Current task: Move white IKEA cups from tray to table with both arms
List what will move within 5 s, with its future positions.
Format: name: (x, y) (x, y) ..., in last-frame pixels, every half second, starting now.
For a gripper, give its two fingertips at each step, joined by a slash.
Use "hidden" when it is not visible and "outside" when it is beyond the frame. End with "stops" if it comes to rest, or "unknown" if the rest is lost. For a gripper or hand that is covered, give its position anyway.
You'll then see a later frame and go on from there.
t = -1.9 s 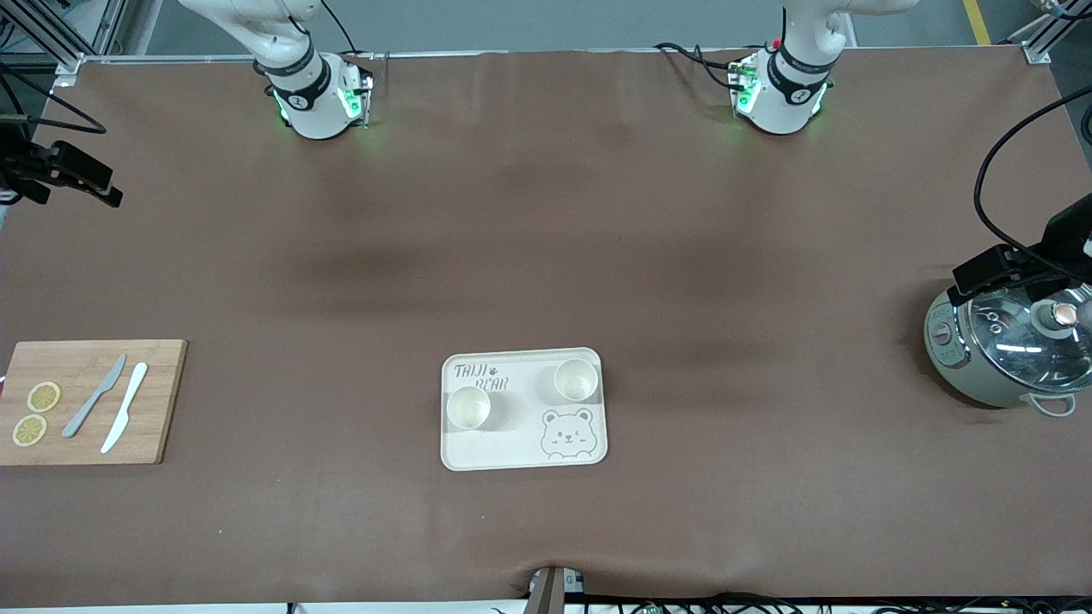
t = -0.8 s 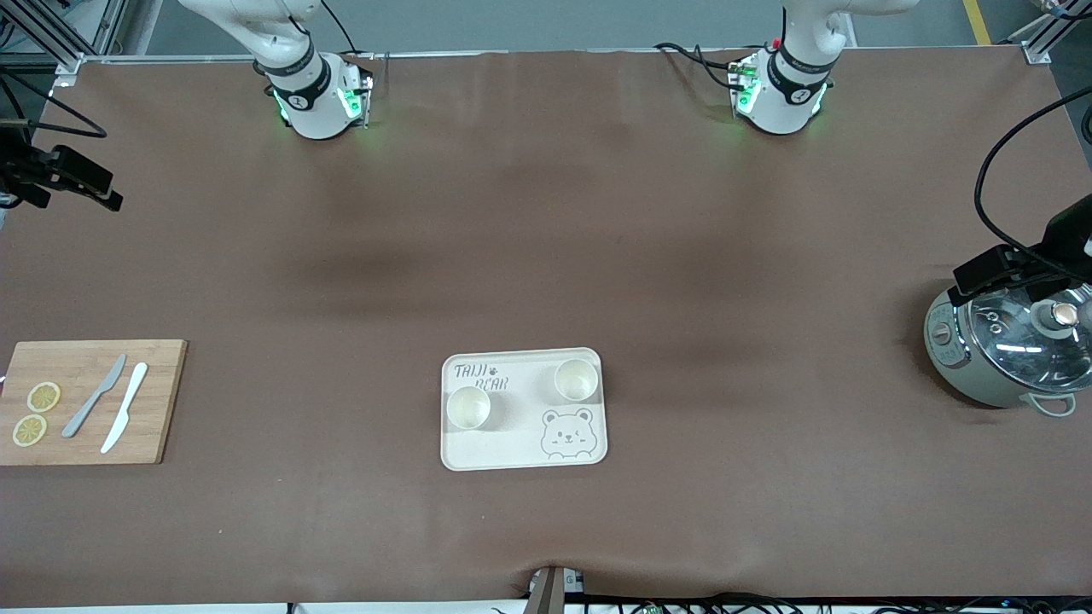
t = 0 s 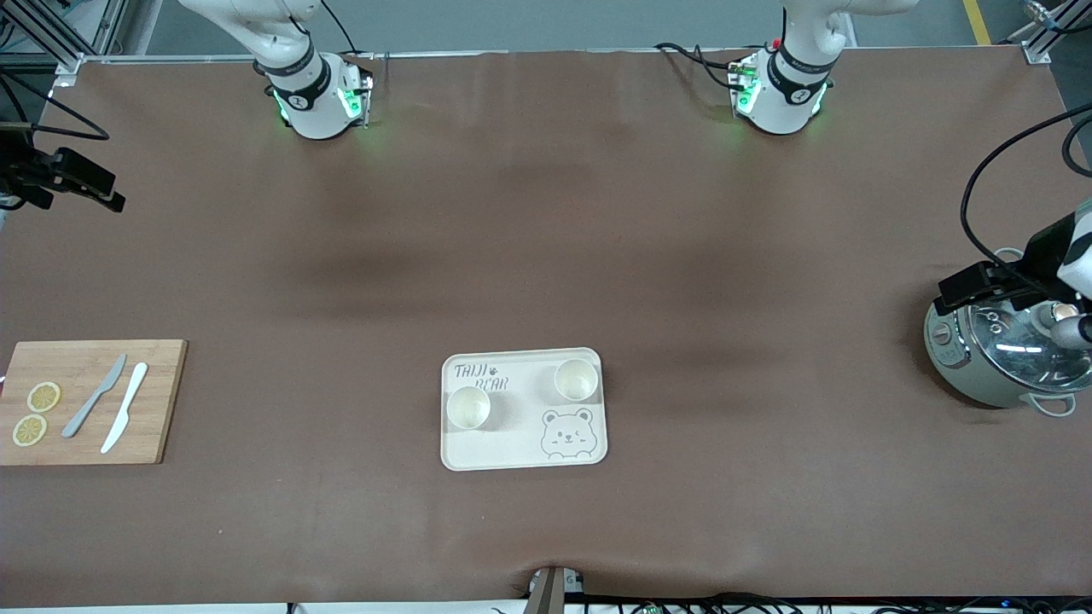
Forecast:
robot's left gripper: (939, 310)/(1009, 305) (904, 320)/(971, 317) (829, 336)/(892, 332) (751, 359)/(807, 344) (687, 375)/(738, 355) (624, 385)/(670, 364) (594, 384)/(636, 363) (579, 382)/(620, 361) (571, 377)/(611, 357) (584, 372)/(594, 366) (592, 379)/(594, 378)
robot's right gripper: (54, 203)/(120, 206) (48, 204)/(116, 205) (112, 246)/(179, 244) (262, 360)/(315, 359) (336, 389)/(386, 395) (375, 402)/(423, 407) (399, 400)/(447, 404) (417, 401)/(464, 404) (423, 403)/(469, 406) (429, 403)/(474, 406) (435, 404)/(480, 407)

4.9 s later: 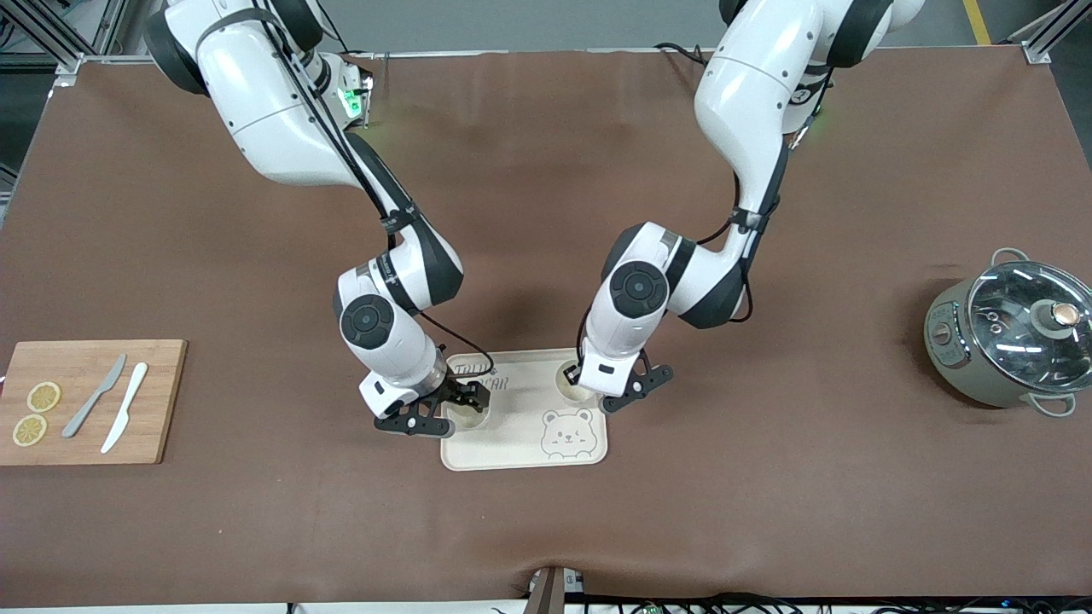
white cup: (467, 408) (467, 408) (467, 408) (467, 408) (458, 406) (386, 405) (308, 403) (253, 407) (242, 417) (246, 427) (251, 432)
white cup: (578, 380) (605, 398) (648, 416) (709, 426) (766, 435) (819, 436) (844, 433) (846, 428) stops
robot's left gripper: (590, 377)/(591, 376) (619, 392)/(620, 391) (661, 409)/(662, 408) (721, 421)/(722, 421) (779, 430)/(781, 429) (843, 434)/(844, 434) (862, 427)/(864, 427) (862, 424)/(864, 424) (852, 433)/(884, 422) (863, 444)/(911, 431) (887, 413)/(943, 405)
robot's right gripper: (435, 404)/(480, 407) (437, 404)/(481, 407) (453, 408)/(465, 409) (457, 409)/(459, 409) (452, 407)/(453, 407) (380, 408)/(382, 408) (286, 407)/(288, 406) (229, 412)/(231, 412) (233, 428)/(235, 427) (232, 438)/(234, 438) (238, 442)/(240, 441)

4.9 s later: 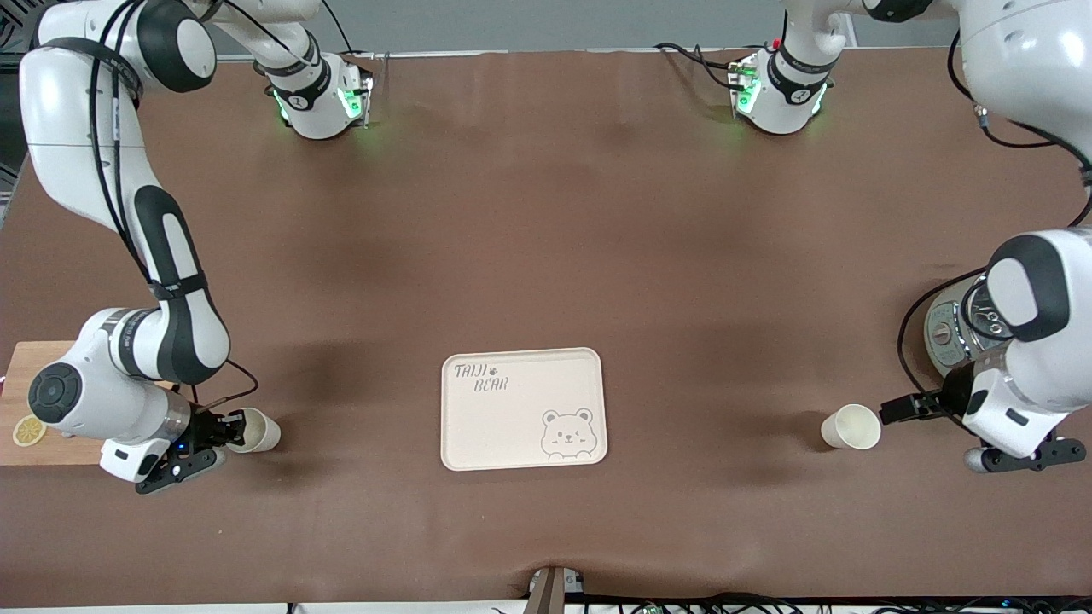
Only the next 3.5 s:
robot's left gripper: (885, 418)/(940, 411) (916, 368)/(979, 363) (940, 305)/(1005, 301) (972, 257)/(1043, 254) (983, 245)/(1054, 242) stops
robot's right gripper: (237, 442)/(239, 441) (236, 444)/(243, 442) (209, 454)/(249, 437) (183, 442)/(232, 420) (100, 364)/(160, 344) outside/(61, 207) (38, 242)/(104, 236) (33, 236)/(101, 230)

